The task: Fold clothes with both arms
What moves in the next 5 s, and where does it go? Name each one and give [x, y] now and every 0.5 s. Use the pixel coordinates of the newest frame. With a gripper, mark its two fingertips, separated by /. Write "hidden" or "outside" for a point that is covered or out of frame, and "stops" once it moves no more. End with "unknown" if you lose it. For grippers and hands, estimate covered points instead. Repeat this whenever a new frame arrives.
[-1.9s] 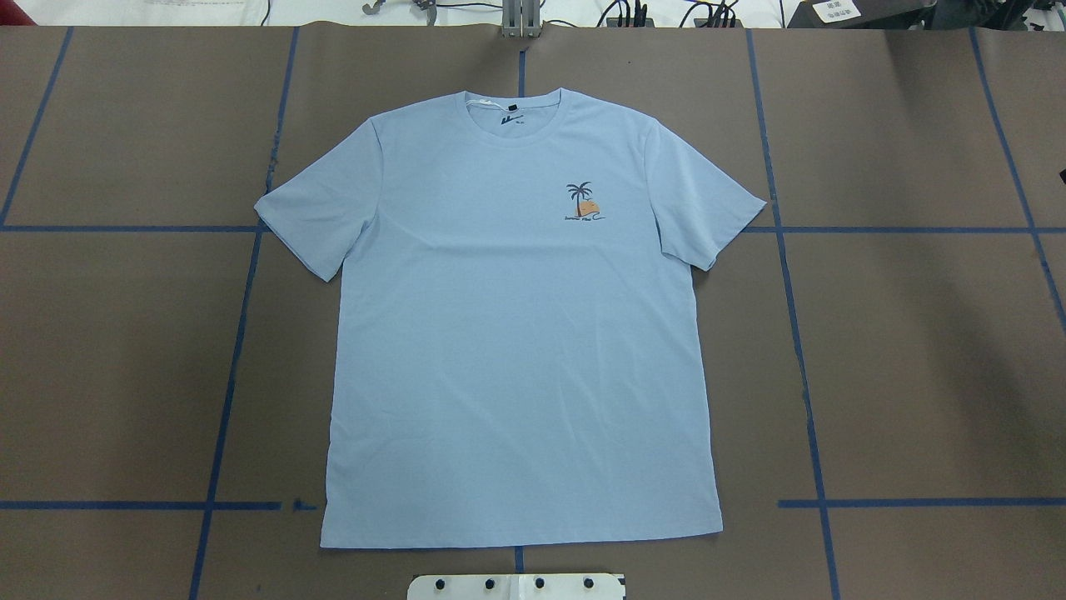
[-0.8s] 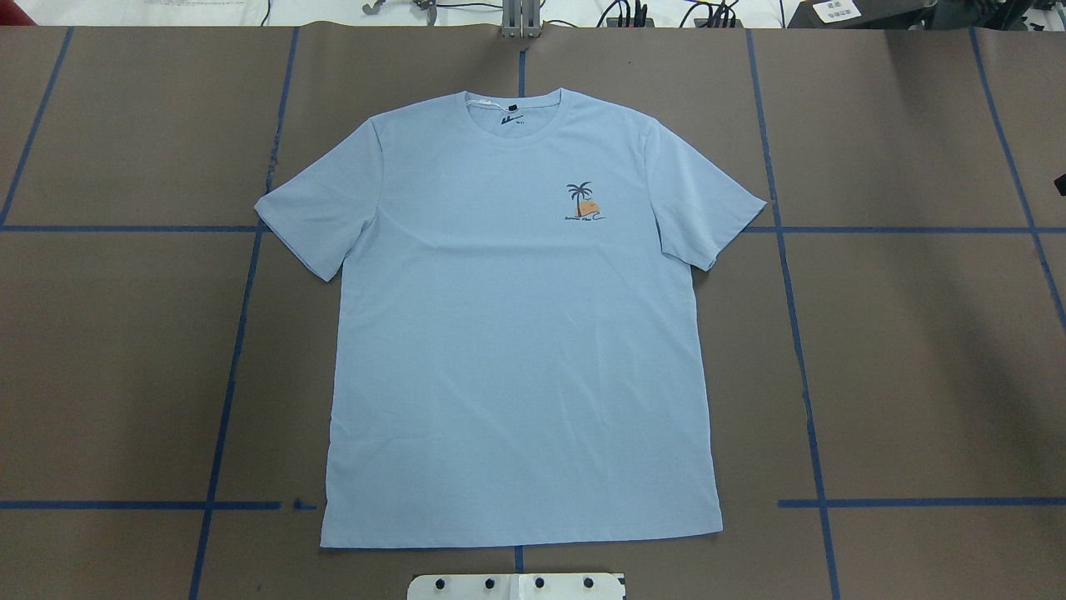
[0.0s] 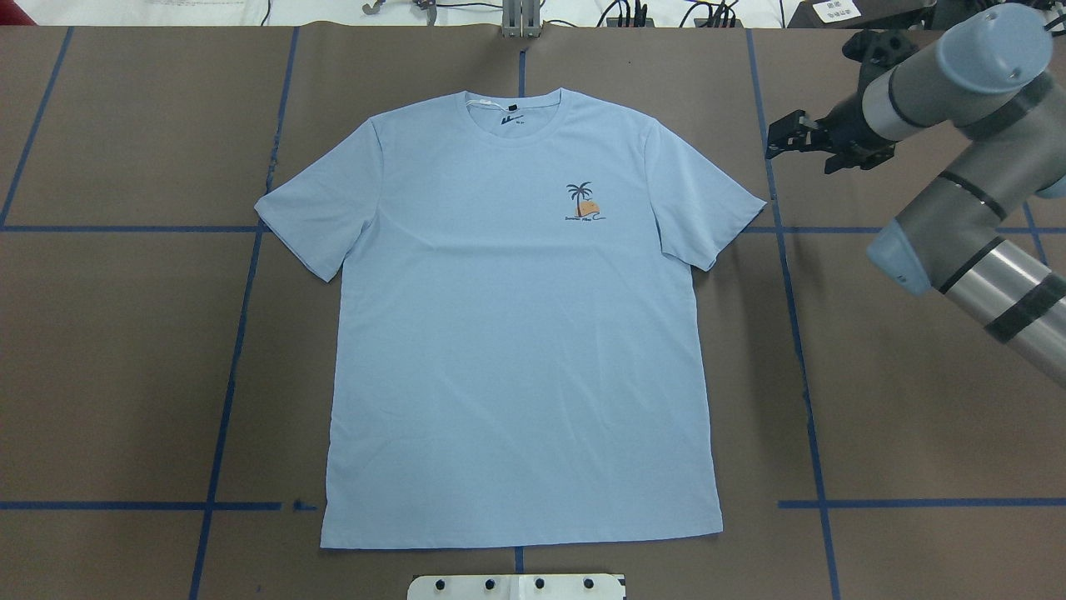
robot's left gripper: outside outside outside outside outside outside outside outside [36, 161]/[90, 166] [220, 175]/[272, 167] [228, 186]/[277, 176]
robot's right gripper: [769, 155]/[823, 168] [734, 173]/[783, 187] [733, 179]/[779, 192] [733, 191]/[775, 203] [745, 204]/[752, 206] [723, 198]/[724, 198] [593, 174]/[594, 175] [530, 169]/[557, 183] [508, 158]/[563, 188] [548, 180]/[604, 212] [555, 184]/[613, 217]

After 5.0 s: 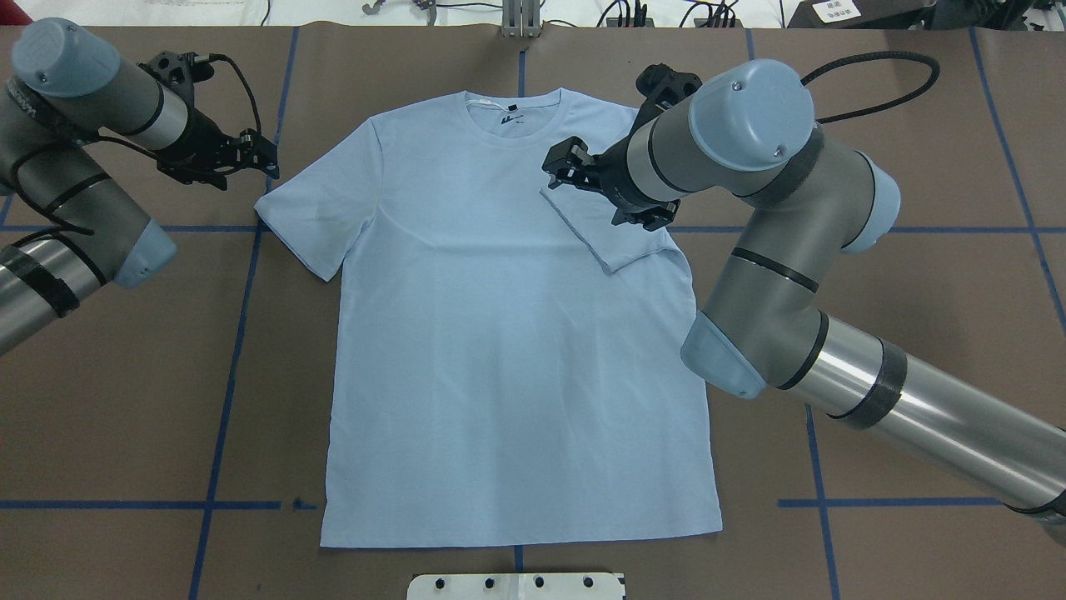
robot's left gripper: [228, 185]/[277, 176] [243, 204]/[284, 197] [267, 207]/[278, 205] [304, 183]/[305, 183] [412, 175]/[413, 175] [429, 183]/[460, 170] [378, 220]/[431, 195] [361, 263]/[414, 237] stops
robot's right gripper: [555, 184]/[612, 217] [556, 185]/[614, 218] [558, 187]/[616, 219] [558, 186]/[616, 219] [560, 187]/[618, 219] [566, 191]/[623, 223] [576, 277]/[635, 309] [647, 417]/[709, 452] [674, 482]/[725, 521] [688, 505]/[729, 536] [706, 514]/[723, 526]

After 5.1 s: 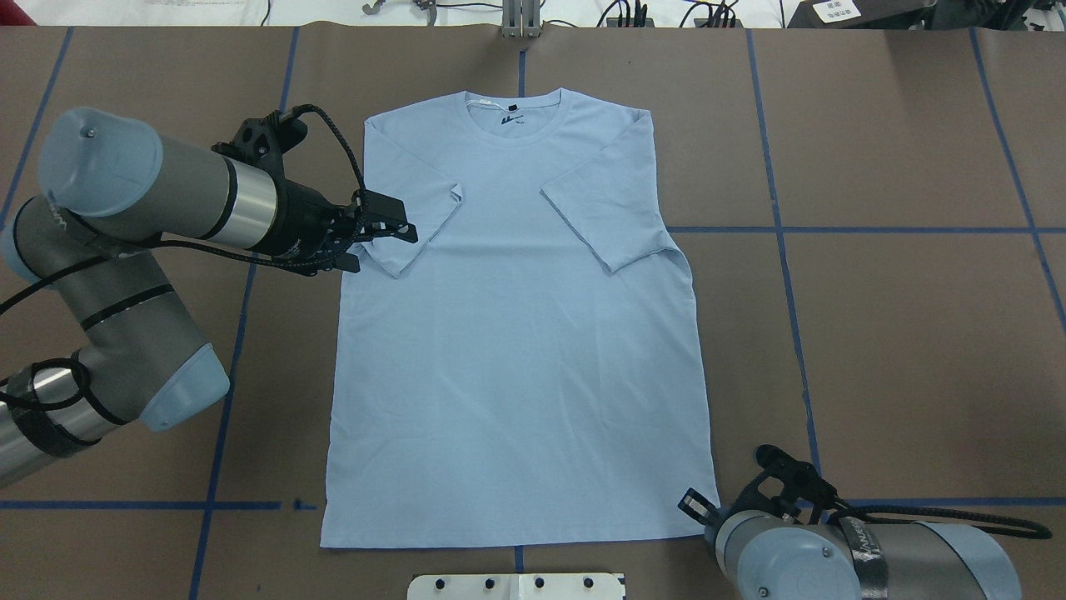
light blue t-shirt: [518, 327] [518, 327] [518, 327] [518, 328] [518, 328] [518, 329] [522, 335] [526, 340] [525, 325] [523, 266] [521, 244]
robot's left gripper: [361, 263]/[414, 236] [373, 330]/[426, 297] [328, 461]/[385, 431] [291, 551]/[348, 517] [304, 557]/[342, 534] [332, 542]/[332, 542] [383, 570]/[383, 570] [380, 577]/[380, 577] [382, 474]/[382, 474] [363, 315]/[363, 315] [330, 249]/[330, 249]
robot's right gripper: [712, 517]/[720, 523] [710, 522]/[711, 523] [705, 530]/[706, 531] [706, 533]/[707, 534] [706, 531]/[707, 531] [707, 529]/[708, 530] [708, 526]/[709, 527] [701, 526]/[702, 527] [703, 445]/[704, 446] [708, 303]/[709, 304] [698, 203]/[700, 204]

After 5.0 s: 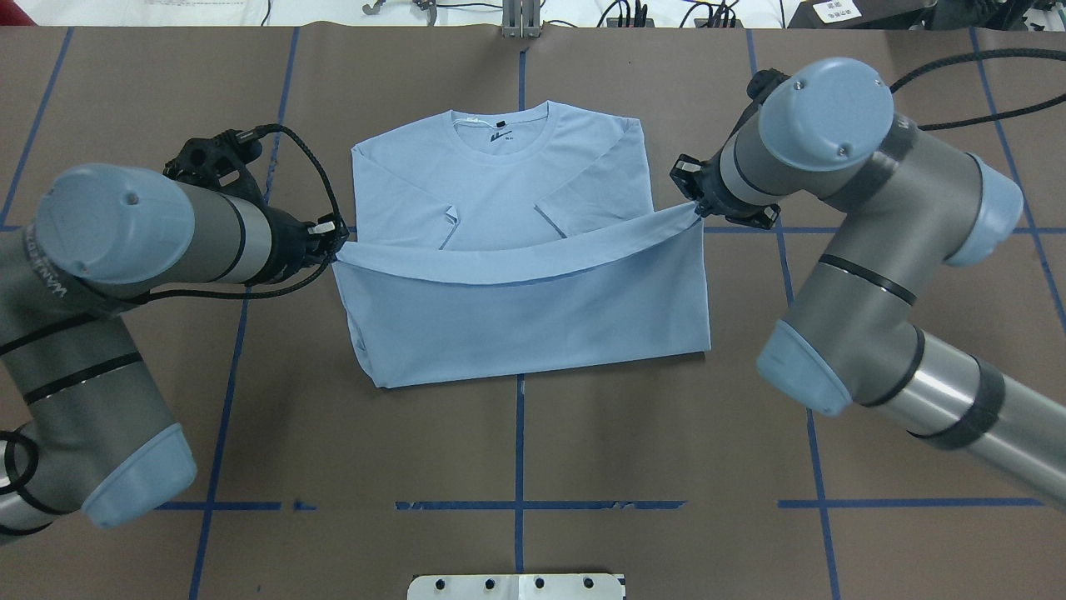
light blue t-shirt: [521, 245] [514, 230] [511, 222] [513, 220] [513, 220] [513, 220] [513, 220] [513, 220] [513, 220] [512, 220] [540, 268]
robot's left gripper: [330, 252]/[331, 252] [328, 183]/[328, 183] [333, 156]/[333, 156] [342, 144]/[343, 144] [322, 134]/[331, 131] [307, 141]/[325, 134] stops
robot's right gripper: [700, 207]/[701, 208] [664, 142]/[665, 142] [658, 120]/[659, 121] [653, 126]/[654, 126] [651, 122]/[653, 123] [647, 131]/[670, 143] [669, 239]/[701, 260] [681, 283]/[714, 304] [677, 293]/[704, 311] [690, 299]/[690, 299] [710, 311]/[710, 311]

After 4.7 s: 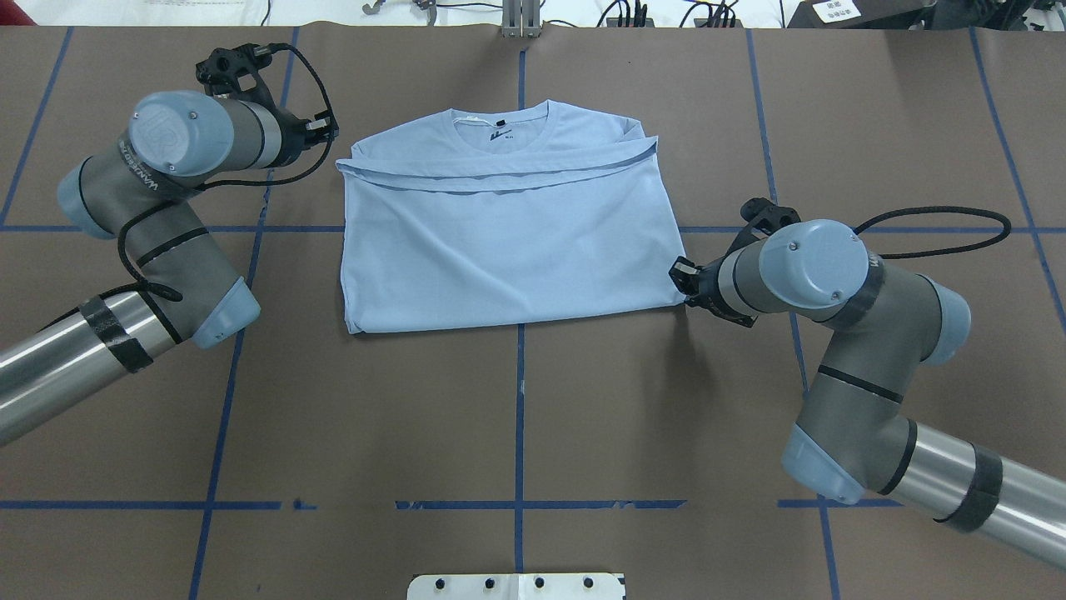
light blue t-shirt: [511, 220] [558, 299] [605, 378] [630, 423] [630, 423] [630, 423] [630, 423] [630, 423] [628, 422] [616, 413] [581, 388]
robot's left gripper: [308, 142]/[330, 134] [314, 140]/[336, 132] [322, 182]/[346, 172] [357, 247]/[390, 225] [395, 357]/[428, 337] [406, 377]/[434, 364] [409, 383]/[436, 372] [413, 389]/[439, 379] [420, 385]/[433, 380] [407, 349]/[408, 349] [401, 267]/[401, 267]
robot's right gripper: [692, 299]/[692, 299] [722, 338]/[722, 338] [747, 532]/[748, 532] outside [724, 411]/[785, 458] [728, 339]/[784, 387] [729, 336]/[784, 384] [729, 336]/[785, 384] [728, 336]/[784, 384] [726, 334]/[782, 382] [735, 318]/[789, 367]

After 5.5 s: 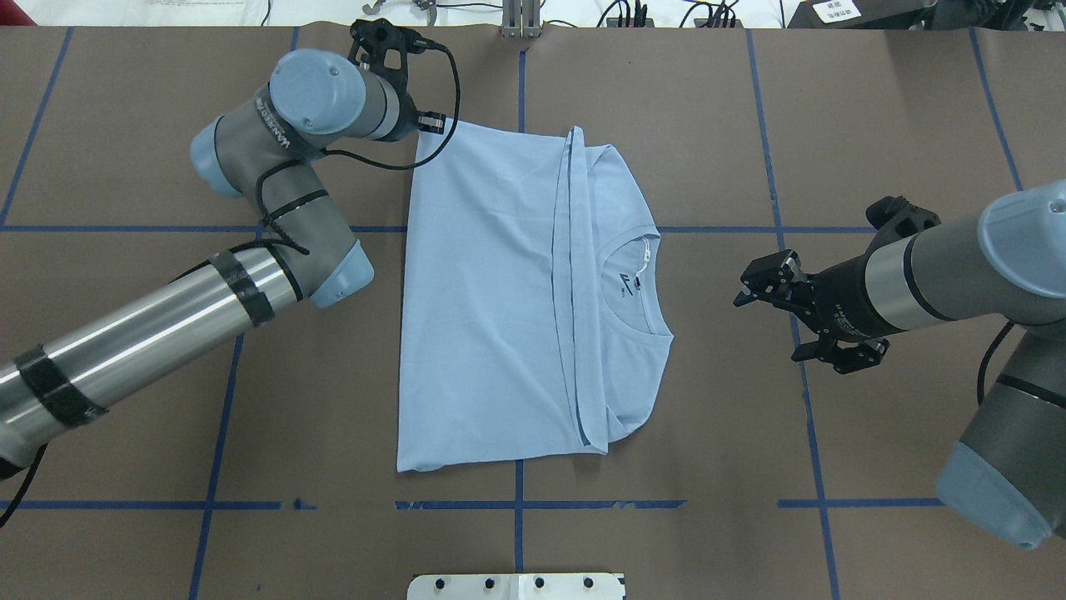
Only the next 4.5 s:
robot's left gripper: [419, 126]/[419, 126] [419, 100]/[434, 103] [370, 135]/[401, 137] [361, 141]/[393, 142] [363, 143]/[395, 143] [363, 144]/[395, 144] [364, 145]/[397, 144] [366, 144]/[398, 142] [365, 144]/[397, 142] [342, 157]/[374, 155]
robot's right gripper: [738, 302]/[792, 352] [699, 281]/[751, 330] [610, 312]/[663, 353] [578, 366]/[633, 400] [590, 392]/[632, 417] [609, 412]/[610, 413] [625, 415]/[626, 415] [636, 430]/[648, 437] [602, 423]/[633, 438] [593, 416]/[619, 416]

